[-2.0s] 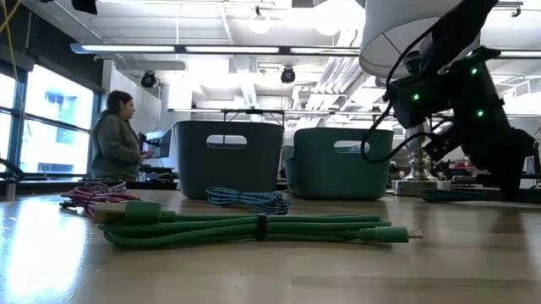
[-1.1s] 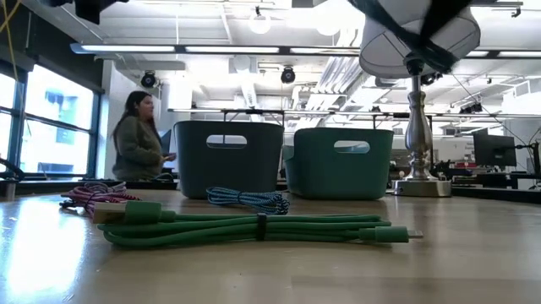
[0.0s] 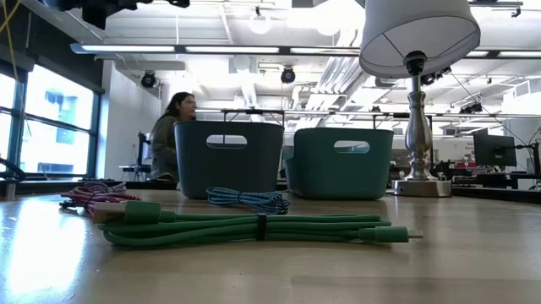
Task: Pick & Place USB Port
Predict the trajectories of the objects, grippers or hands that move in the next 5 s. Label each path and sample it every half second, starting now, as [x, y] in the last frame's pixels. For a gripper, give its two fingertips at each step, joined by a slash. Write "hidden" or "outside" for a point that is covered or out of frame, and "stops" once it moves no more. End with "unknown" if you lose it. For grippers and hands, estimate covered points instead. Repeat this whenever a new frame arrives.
teal bundled USB cable: hidden hidden hidden [244, 6] [241, 7] [239, 8] [238, 10] [239, 12] [231, 8] [205, 27] [212, 57]
robot's left gripper: outside outside outside outside outside outside outside outside outside [223, 6]/[223, 6] [225, 46]/[225, 45]

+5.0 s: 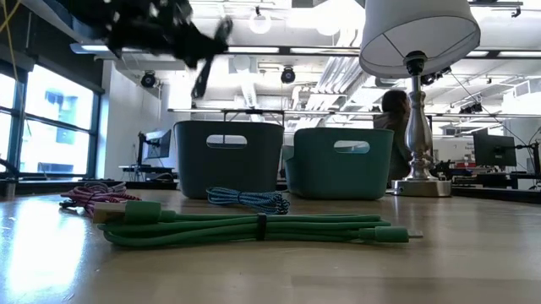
teal bundled USB cable: [212, 57] [225, 84] [231, 86] [230, 85] [231, 82] [230, 82] [236, 129] hidden hidden hidden hidden
robot's left gripper: [225, 46]/[225, 45] [240, 75]/[240, 73] [240, 72]/[239, 69] [240, 72]/[239, 69] [241, 67]/[240, 65] [240, 65]/[239, 62] [242, 71]/[240, 65] [238, 31]/[229, 15] outside outside outside

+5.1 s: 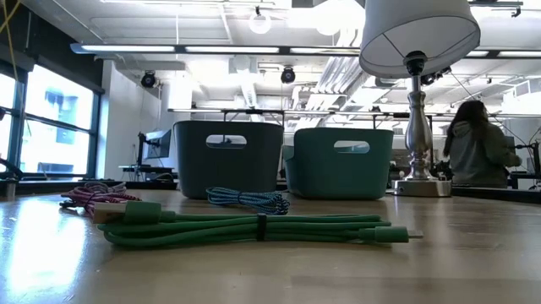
robot's left gripper: outside [58, 4]/[58, 4] [88, 57]/[85, 57] [106, 77]/[87, 77] [108, 94]/[88, 96] [109, 118]/[88, 119] [104, 144]/[82, 141] [106, 163]/[86, 160] [110, 176]/[89, 174] [105, 182]/[84, 181] [105, 196]/[85, 196]
robot's right gripper: outside [309, 14]/[313, 10] [307, 16]/[312, 12] [313, 25]/[317, 20] [312, 26]/[314, 23] [311, 25]/[314, 22] stops

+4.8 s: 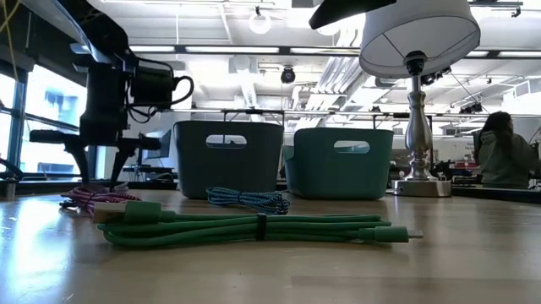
gray braided USB cable: [104, 189] [107, 189] [140, 114] [173, 38] hidden hidden hidden hidden hidden hidden [322, 2]
robot's left gripper: [109, 189]/[88, 188] [110, 190]/[108, 190] [94, 149]/[93, 149] [153, 38]/[152, 38] outside outside outside outside outside outside outside
robot's right gripper: [310, 24]/[311, 24] [317, 15]/[315, 18] [327, 4]/[325, 5] [332, 9]/[329, 8] outside outside outside outside outside outside outside

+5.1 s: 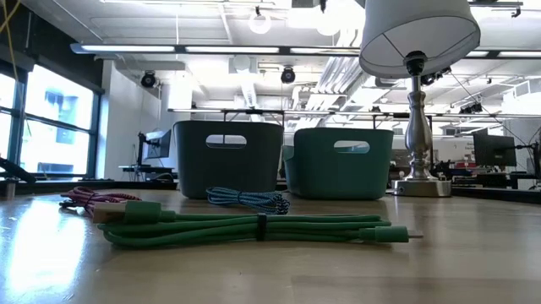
gray braided USB cable: [322, 2] [350, 4] [331, 16] [311, 59] [324, 99] hidden hidden hidden hidden hidden hidden
robot's left gripper: outside outside outside outside outside outside outside outside [140, 3]/[123, 2] [134, 9]/[117, 7] [135, 8]/[119, 6]
robot's right gripper: outside outside [321, 7]/[322, 6] [311, 65]/[313, 65] [323, 106]/[324, 106] [328, 116]/[339, 113] [294, 93]/[309, 88] [276, 44]/[282, 48] [265, 55]/[276, 75] [254, 148]/[270, 157] [253, 166]/[270, 175]

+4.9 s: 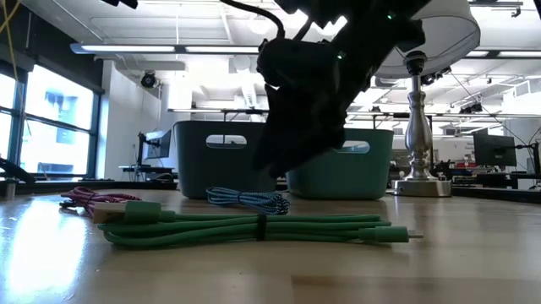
blue and black braided USB cable: [248, 201] [248, 201] [235, 199] [222, 197] [245, 171] [281, 73] [304, 3] hidden hidden hidden hidden
robot's left gripper: [135, 8]/[119, 6] [135, 8]/[119, 6] [135, 8]/[119, 6] [134, 33]/[117, 32] outside outside outside outside outside outside outside
robot's right gripper: [251, 164]/[268, 173] [255, 173]/[272, 182] [248, 195]/[266, 207] [267, 207]/[269, 208] [288, 191]/[289, 191] [320, 58]/[320, 58] [319, 7]/[320, 6] outside outside outside outside

